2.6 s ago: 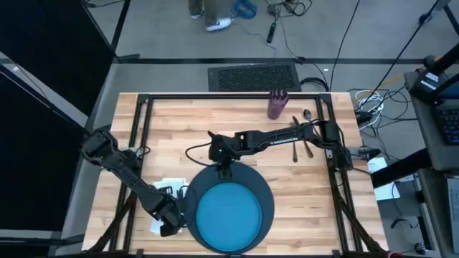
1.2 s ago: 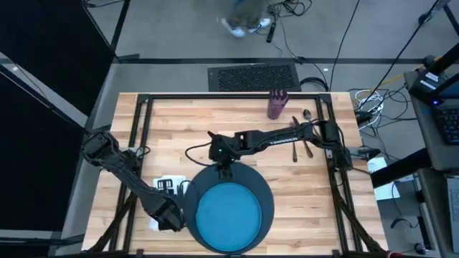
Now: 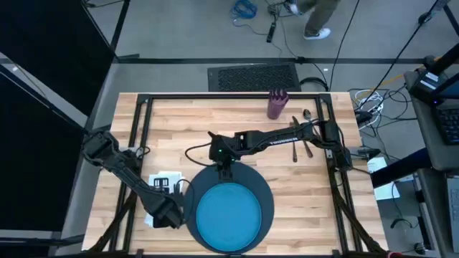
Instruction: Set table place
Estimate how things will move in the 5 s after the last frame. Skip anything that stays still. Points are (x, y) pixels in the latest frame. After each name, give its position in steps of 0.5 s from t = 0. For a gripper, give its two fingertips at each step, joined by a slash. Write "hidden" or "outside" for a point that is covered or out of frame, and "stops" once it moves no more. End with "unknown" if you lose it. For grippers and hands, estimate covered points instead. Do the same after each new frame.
left gripper: (169, 196)/(171, 198) (166, 198)/(169, 199) (164, 196)/(166, 197) (161, 194)/(164, 196) (160, 196)/(162, 197) (158, 200)/(161, 201) (157, 193)/(160, 194) (160, 196)/(162, 197) (165, 197)/(167, 198) (166, 195)/(170, 198) (155, 180)/(164, 188)
right gripper: (217, 170)/(217, 163) (217, 170)/(217, 163) (217, 170)/(217, 163) (217, 170)/(217, 163) (217, 171)/(217, 165) (217, 171)/(217, 165) (217, 171)/(217, 165) (216, 173)/(217, 166) (211, 174)/(211, 166) (205, 174)/(205, 165) (193, 173)/(194, 164)

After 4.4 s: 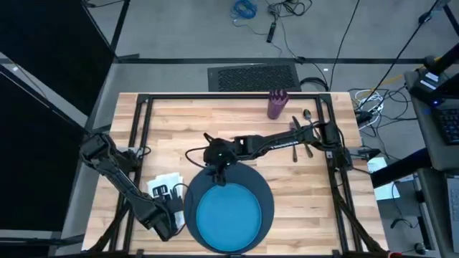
left gripper: (169, 198)/(171, 199) (155, 184)/(164, 192) (156, 164)/(163, 173) (157, 144)/(162, 153) (158, 137)/(162, 147) (158, 139)/(163, 148) (159, 140)/(163, 149) stops
right gripper: (207, 175)/(207, 166) (195, 173)/(196, 163) (186, 174)/(187, 165) (177, 175)/(178, 166) (175, 176)/(174, 168) (176, 176)/(174, 168) (174, 177)/(174, 167) (172, 178)/(173, 166) (172, 180)/(173, 166) (174, 183)/(175, 171) (174, 176)/(176, 173)

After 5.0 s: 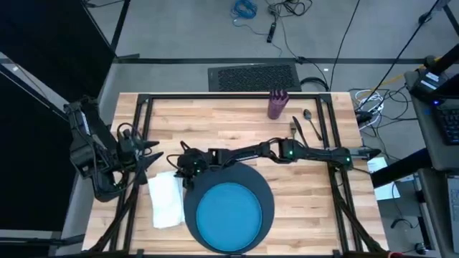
white folded napkin: (167, 200) (170, 195) (173, 188) (174, 183) (174, 184) (174, 185) (174, 186) (173, 187) (170, 189) stops
left gripper: (160, 142)/(164, 152) (161, 150)/(165, 160) (161, 170)/(164, 178) (159, 191)/(162, 198) (160, 192)/(164, 197) (163, 194)/(166, 198) (165, 197)/(167, 199) (165, 197)/(167, 199) (163, 197)/(165, 200) (160, 199)/(162, 201) (159, 198)/(161, 200)
right gripper: (174, 176)/(176, 173) (181, 175)/(182, 172) (185, 171)/(186, 168) (187, 166)/(188, 163) (186, 167)/(187, 164) (186, 168)/(187, 165) (187, 167)/(188, 162) (182, 166)/(183, 157) (176, 166)/(177, 156) (175, 170)/(176, 159) (177, 169)/(178, 160)

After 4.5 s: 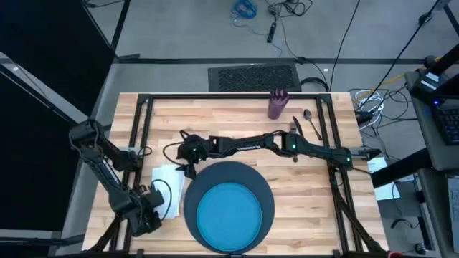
left gripper: (160, 199)/(162, 201) (159, 198)/(161, 200) (158, 197)/(160, 199) (158, 196)/(160, 198) (158, 194)/(161, 197) (158, 191)/(161, 195) (158, 180)/(162, 183) (159, 179)/(162, 182) (160, 178)/(162, 180) (162, 178)/(164, 180) (164, 179)/(166, 181)
right gripper: (175, 170)/(176, 159) (177, 169)/(178, 160) (180, 169)/(180, 161) (179, 167)/(180, 160) (177, 165)/(178, 156) (175, 163)/(176, 153) (197, 151)/(197, 139) (220, 130)/(220, 114) (225, 124)/(226, 108) (226, 116)/(228, 100) (227, 112)/(229, 96)

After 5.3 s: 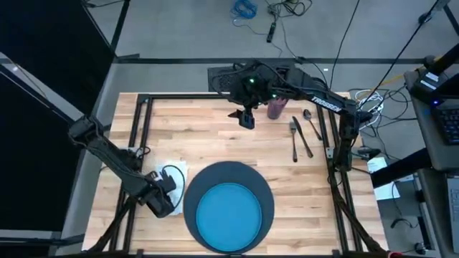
white folded napkin: (170, 188) (172, 190) (172, 190) (172, 192) (172, 194) (171, 196) (167, 202) stops
left gripper: (165, 181)/(167, 182) (167, 182)/(169, 183) (168, 183)/(170, 184) (169, 185)/(171, 186) (170, 187)/(172, 189) (171, 191)/(173, 192) (170, 197)/(172, 199) (170, 198)/(173, 199) (174, 190)/(178, 193) (179, 175)/(185, 180) (185, 150)/(191, 156)
right gripper: (227, 116)/(229, 100) (227, 116)/(229, 100) (228, 117)/(229, 100) (228, 117)/(230, 101) (229, 118)/(230, 101) (229, 118)/(230, 102) (229, 118)/(230, 102) (230, 119)/(231, 102) (236, 117)/(237, 101) (245, 116)/(248, 102) (253, 123)/(257, 112)

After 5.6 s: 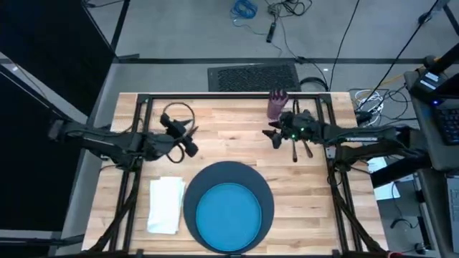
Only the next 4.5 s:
metal fork: (294, 141) (294, 141) (294, 141) (294, 141) (293, 141) (290, 141) (282, 138) (273, 135) (256, 137) (247, 138)
left gripper: (192, 120)/(199, 127) (207, 127)/(212, 134) (211, 124)/(216, 130) (214, 126)/(220, 132) (216, 130)/(222, 136) (217, 133)/(222, 138) (218, 134)/(223, 140) (219, 135)/(224, 142) (227, 135)/(230, 142) (230, 136)/(233, 144)
right gripper: (262, 131)/(268, 124) (271, 130)/(275, 122) (282, 135)/(288, 130) (289, 139)/(295, 136) (290, 140)/(295, 138) (289, 140)/(292, 138) (280, 138)/(282, 137) (271, 137)/(273, 135) (254, 138)/(255, 136) (246, 138)/(246, 136)

